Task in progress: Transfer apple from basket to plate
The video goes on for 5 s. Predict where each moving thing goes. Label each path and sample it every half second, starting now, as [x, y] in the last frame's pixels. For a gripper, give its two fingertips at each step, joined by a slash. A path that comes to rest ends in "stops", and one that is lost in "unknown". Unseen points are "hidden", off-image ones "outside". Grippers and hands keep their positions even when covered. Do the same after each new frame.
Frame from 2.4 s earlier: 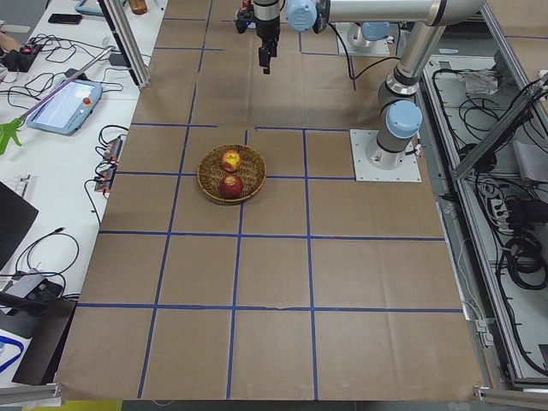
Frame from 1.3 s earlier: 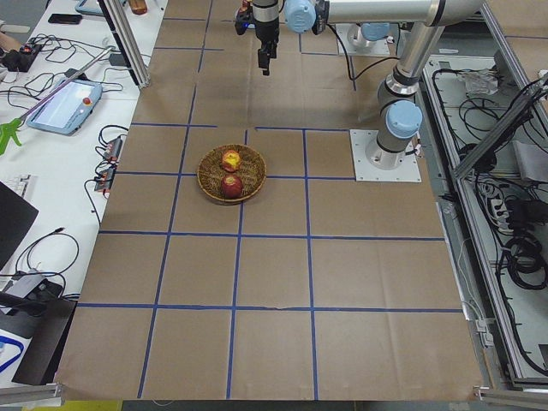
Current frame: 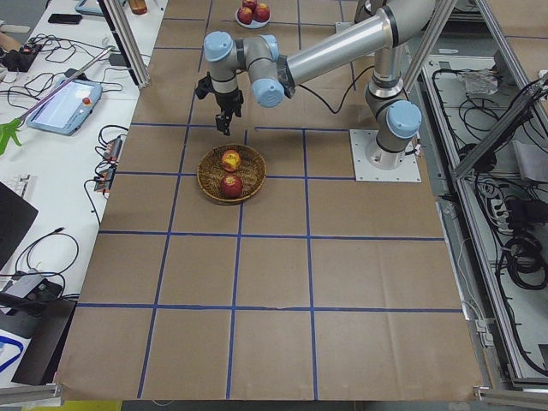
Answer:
red-yellow apple: [231, 160] [231, 160] [231, 160] [229, 152] [227, 140] [234, 82] [239, 79] [244, 80] stops
right gripper: [227, 135]/[221, 129] [226, 152]/[226, 143] [224, 168]/[231, 156] [223, 160]/[230, 149] [223, 149]/[229, 138] [233, 89]/[235, 79] [238, 86]/[239, 77] [243, 86]/[243, 78] [245, 86]/[245, 78] [245, 85]/[245, 77] [243, 76]/[242, 68]

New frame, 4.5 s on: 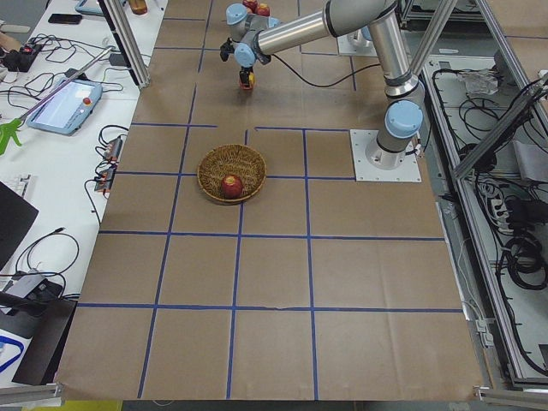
red-yellow apple: [247, 80] [247, 80] [247, 80] [247, 80] [247, 80] [247, 80] [246, 79] [242, 65] [238, 48] [240, 17] hidden
right gripper: [245, 86]/[245, 77] [243, 76]/[241, 69] [249, 71]/[247, 64] [253, 67]/[251, 60] stops
left gripper: outside outside outside outside outside [241, 84]/[242, 75] [248, 87]/[246, 77] [243, 73]/[242, 64] [239, 57]/[239, 47] [241, 24]/[241, 16] outside

